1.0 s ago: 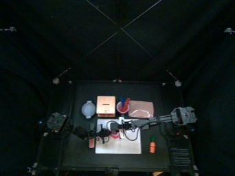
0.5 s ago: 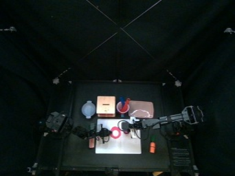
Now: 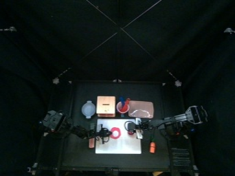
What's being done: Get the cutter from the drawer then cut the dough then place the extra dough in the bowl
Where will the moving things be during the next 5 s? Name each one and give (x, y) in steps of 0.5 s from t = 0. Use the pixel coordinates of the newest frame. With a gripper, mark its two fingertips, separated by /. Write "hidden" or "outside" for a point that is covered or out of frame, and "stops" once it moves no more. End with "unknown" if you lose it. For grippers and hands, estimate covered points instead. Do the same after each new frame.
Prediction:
pink dough ring: (115, 133) (115, 133) (115, 133) (115, 133) (115, 133) (115, 133) (115, 133) (115, 132) (116, 131) (116, 130) (112, 120)
left gripper: (112, 133)/(112, 132) (113, 133)/(113, 131) (115, 134)/(114, 127) (115, 133)/(114, 126) (114, 133)/(113, 127) (114, 134)/(113, 128) (114, 132)/(114, 130) (114, 132)/(114, 130) (114, 131)/(114, 130) (115, 131)/(115, 129) (110, 121)/(110, 120)

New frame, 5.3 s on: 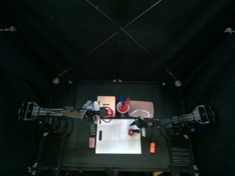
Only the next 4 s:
pink dough ring: (108, 112) (92, 104) (90, 108) stops
left gripper: (107, 114)/(107, 112) (91, 105)/(90, 104) (89, 109)/(89, 107) (89, 109)/(89, 108) (90, 110)/(87, 105) (89, 109)/(84, 103) (89, 107)/(84, 103) (90, 109)/(87, 104) (91, 110)/(89, 104)

